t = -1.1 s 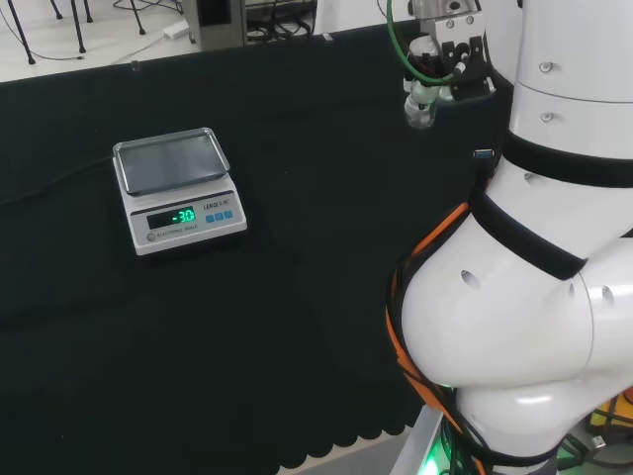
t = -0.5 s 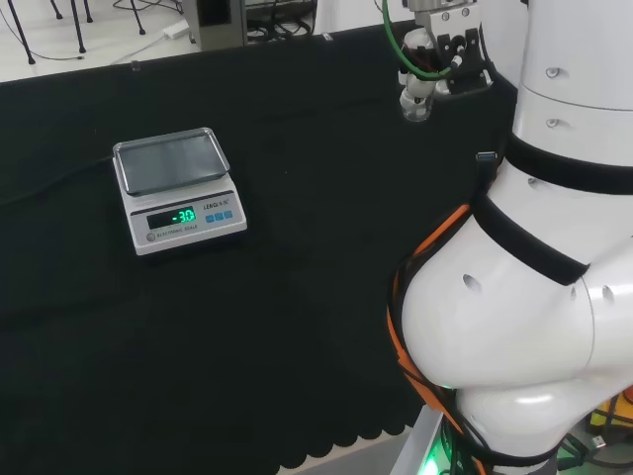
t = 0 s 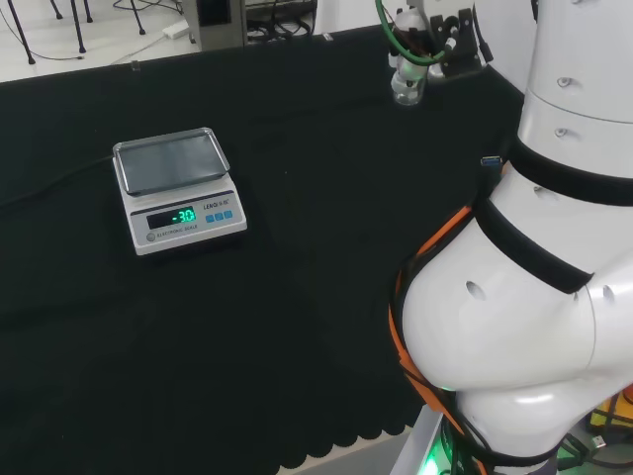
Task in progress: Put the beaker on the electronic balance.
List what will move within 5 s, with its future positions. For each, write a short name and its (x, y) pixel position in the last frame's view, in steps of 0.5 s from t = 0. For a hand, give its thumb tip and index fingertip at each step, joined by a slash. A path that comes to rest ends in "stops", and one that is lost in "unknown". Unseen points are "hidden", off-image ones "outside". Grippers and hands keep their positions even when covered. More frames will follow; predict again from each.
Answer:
clear glass beaker: (408, 82) (384, 65) (352, 62) (313, 71) (275, 78) (237, 84) (208, 93) (183, 106) (173, 123) (178, 130) (176, 135)
five-fingered robot hand: (402, 89)/(395, 63) (377, 72)/(369, 46) (347, 69)/(338, 43) (309, 77)/(298, 52) (271, 85)/(259, 59) (234, 92)/(220, 66) (206, 101)/(190, 76) (181, 115)/(163, 91) (172, 135)/(153, 111) (177, 141)/(159, 118) (175, 147)/(157, 124)

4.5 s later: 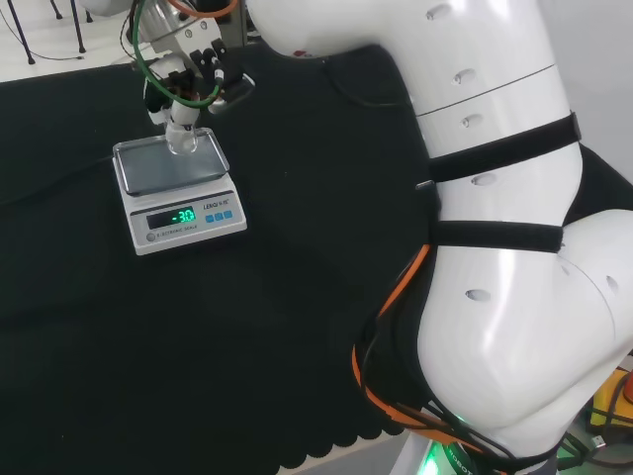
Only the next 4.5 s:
clear glass beaker: (178, 130) (176, 135) (173, 140) stops
five-fingered robot hand: (177, 141)/(159, 118) (175, 147)/(157, 124) (172, 153)/(154, 130) (171, 158)/(153, 137) (174, 159)/(154, 138) (172, 155)/(143, 124) (171, 157)/(136, 112) (174, 146)/(141, 98) (186, 117)/(160, 76) (201, 95)/(179, 60)

